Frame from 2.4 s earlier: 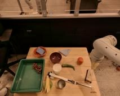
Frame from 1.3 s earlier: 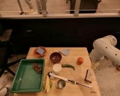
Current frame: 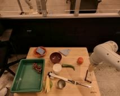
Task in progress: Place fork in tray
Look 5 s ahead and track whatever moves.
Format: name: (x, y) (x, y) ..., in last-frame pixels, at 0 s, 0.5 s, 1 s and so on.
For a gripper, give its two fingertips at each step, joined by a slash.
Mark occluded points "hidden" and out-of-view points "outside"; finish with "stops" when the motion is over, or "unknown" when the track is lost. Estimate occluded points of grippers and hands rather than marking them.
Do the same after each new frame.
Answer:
robot's right gripper: (89, 71)/(89, 59) (86, 75)/(87, 63) (83, 79)/(83, 67) (82, 81)/(81, 68) (82, 82)/(81, 69) (82, 86)/(82, 73) (81, 88)/(82, 75) (80, 88)/(81, 76) (80, 89)/(81, 77) (79, 90)/(80, 78) (79, 90)/(79, 78)

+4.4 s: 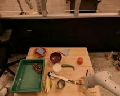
metal fork: (82, 84) (82, 84) (82, 84) (81, 84) (82, 84) (83, 82) (81, 81) (77, 79) (74, 79) (72, 78) (66, 76)
robot's right gripper: (80, 90)/(80, 78) (79, 90)/(79, 78) (79, 90)/(79, 78) (79, 85)/(79, 82) (79, 84)/(79, 83) (80, 82)/(80, 81) (80, 81)/(80, 80) (72, 80)/(72, 79) (71, 79)/(70, 78) (71, 79)/(70, 78) (63, 77)/(63, 76)

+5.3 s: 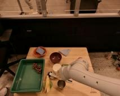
metal fork: (60, 75) (50, 73) (41, 74) (38, 75) (37, 75) (34, 76) (32, 75) (32, 76) (31, 76) (33, 79) (34, 82)
robot's right gripper: (57, 75)/(56, 75) (48, 74)/(48, 73) (39, 75)/(39, 74) (37, 77)/(36, 76) (37, 77)/(36, 76) (33, 77)/(33, 76) (32, 76)/(31, 75) (32, 76)/(31, 76) (31, 76)/(31, 76) (34, 79)/(28, 74) (37, 80)/(25, 72)

